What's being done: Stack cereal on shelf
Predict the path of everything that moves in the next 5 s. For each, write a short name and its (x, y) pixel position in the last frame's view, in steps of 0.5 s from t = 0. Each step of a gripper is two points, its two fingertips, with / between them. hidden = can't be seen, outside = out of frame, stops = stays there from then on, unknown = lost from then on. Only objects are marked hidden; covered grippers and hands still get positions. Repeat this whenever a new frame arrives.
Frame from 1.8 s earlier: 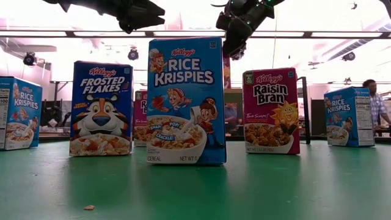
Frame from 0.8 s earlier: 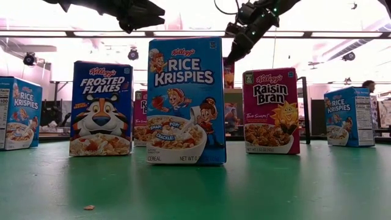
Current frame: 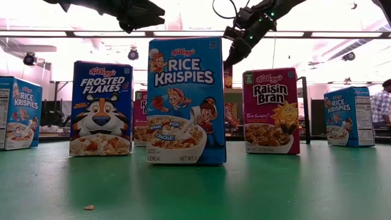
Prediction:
purple Raisin Bran box: (271, 111) (271, 111) (271, 111) (271, 111) (271, 111) (271, 111) (271, 111) (271, 111) (271, 109) (253, 74) (228, 45)
robot's right gripper: (223, 67)/(223, 67) (222, 66)/(222, 67) (223, 61)/(223, 62) (218, 17)/(218, 25) (245, 23)/(244, 28) (281, 40)/(278, 50) (282, 59)/(275, 71) (282, 82)/(276, 89) (280, 81)/(276, 86) (265, 54)/(262, 61) (233, 17)/(232, 22)

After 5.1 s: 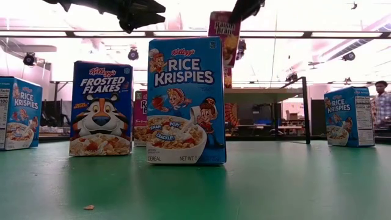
purple Raisin Bran box: (222, 40) (226, 58) (223, 67) (223, 70) stops
robot's right gripper: (231, 23)/(231, 26) (233, 44)/(233, 46) (229, 57)/(228, 58) (228, 61)/(228, 62) (229, 63)/(229, 63) (228, 62)/(228, 63) (229, 57)/(230, 58) (235, 37)/(236, 39) (241, 57)/(241, 57) (235, 59)/(235, 59) (235, 45)/(235, 45)

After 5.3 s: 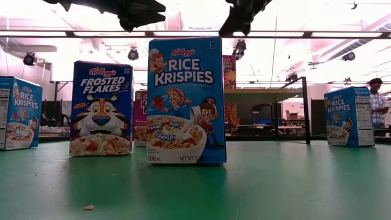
robot's left gripper: (165, 17)/(164, 9) (165, 18)/(164, 10) (165, 17)/(164, 10) (165, 17)/(164, 9) (165, 17)/(164, 9) (165, 18)/(164, 9) (165, 13)/(163, 3) (166, 9)/outside (172, 3)/outside stops
robot's right gripper: (220, 34)/(220, 34) (214, 56)/(214, 56) (213, 58)/(213, 58) (212, 57)/(212, 57) (209, 54)/(209, 54) (209, 49)/(209, 49) (215, 64)/(215, 64) (218, 50)/(218, 50) (219, 64)/(219, 64) (215, 71)/(215, 71) (214, 74)/(214, 74)

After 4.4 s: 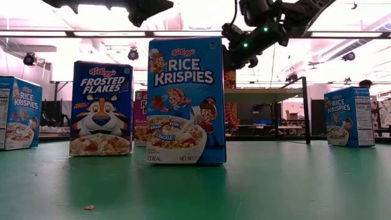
robot's right gripper: (216, 70)/(216, 70) (214, 74)/(214, 74) (215, 56)/(215, 56) (229, 41)/(229, 41) (227, 56)/(227, 56) (228, 62)/(228, 62) (227, 61)/(227, 61) (232, 56)/(232, 56) (227, 63)/(227, 63) (222, 55)/(222, 55) (218, 60)/(218, 60)

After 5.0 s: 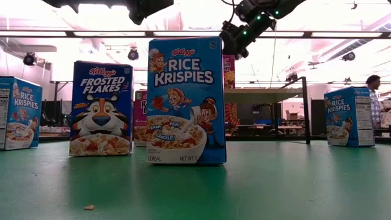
robot's left gripper: (173, 1)/outside (173, 1)/outside (173, 1)/outside (173, 2)/outside (172, 0)/outside outside outside outside outside outside outside
robot's right gripper: (218, 60)/(218, 60) (220, 62)/(220, 62) (221, 62)/(221, 62) (224, 51)/(224, 51) (231, 36)/(231, 36) (251, 43)/(251, 43) (290, 55)/(290, 55) (344, 74)/(344, 74) (338, 76)/(344, 76) (341, 91)/(352, 90) (340, 95)/(347, 94)

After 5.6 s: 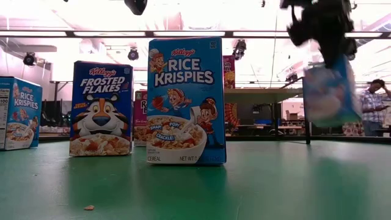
blue Rice Krispies box: (331, 93) (268, 38) (264, 59) (259, 67) (257, 70) (257, 70) (257, 71) (257, 72) (257, 73) stops
robot's right gripper: (331, 69)/(334, 74) (276, 22)/(278, 26) (268, 44)/(268, 45) (261, 54)/(260, 55) (260, 58)/(260, 58) (256, 34)/(258, 36) (250, 38)/(251, 38) (257, 75)/(257, 75) (258, 83)/(258, 83) stops

